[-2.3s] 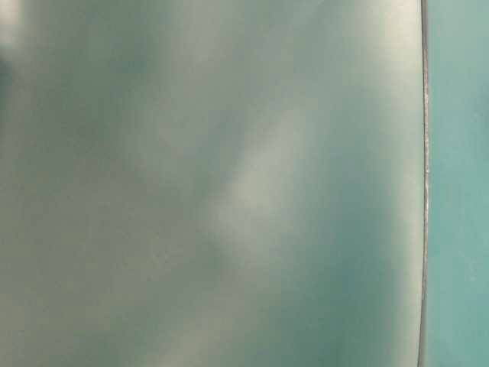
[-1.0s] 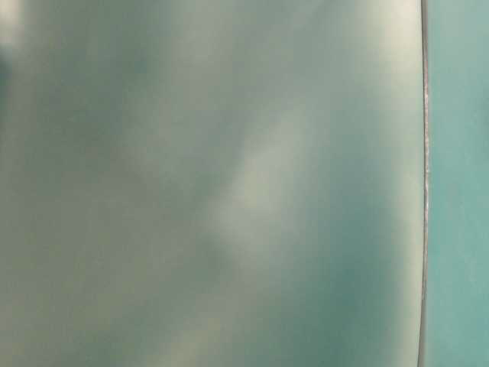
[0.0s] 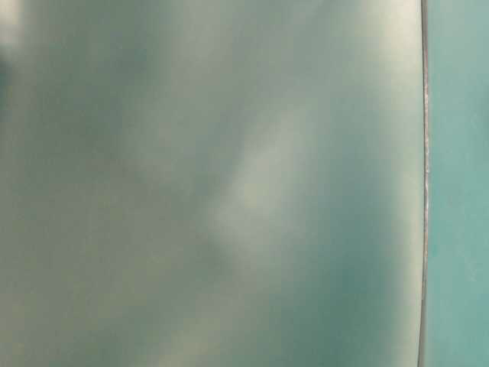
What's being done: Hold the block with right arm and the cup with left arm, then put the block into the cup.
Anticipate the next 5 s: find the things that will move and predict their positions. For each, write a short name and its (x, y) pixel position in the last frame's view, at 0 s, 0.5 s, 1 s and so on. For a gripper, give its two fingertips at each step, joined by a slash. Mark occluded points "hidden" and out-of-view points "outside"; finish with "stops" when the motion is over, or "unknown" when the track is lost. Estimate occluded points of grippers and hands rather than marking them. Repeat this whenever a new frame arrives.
orange block: hidden hidden hidden hidden hidden hidden hidden (363, 48) (352, 79) (332, 132) (313, 185)
yellow cup: hidden hidden hidden hidden hidden hidden hidden (468, 364) (458, 331) (443, 273) (427, 215)
right gripper: outside outside outside outside outside outside outside (363, 47)/(367, 43) (352, 78)/(356, 74) (332, 131)/(337, 127) (312, 184)/(318, 181)

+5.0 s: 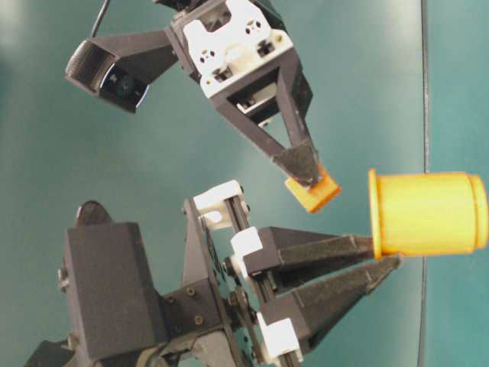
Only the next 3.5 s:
orange block: (313, 186) (316, 190) (319, 194) hidden hidden hidden hidden hidden
yellow cup: (426, 214) (427, 208) (427, 202) (428, 203) (429, 204) stops
right gripper: (312, 185)/(318, 182) (315, 189)/(321, 186) (318, 193)/(323, 189) (326, 192)/(325, 194) (332, 191)/(326, 196) (334, 190)/(326, 196) (337, 190)/(328, 195) (338, 189)/(329, 194)

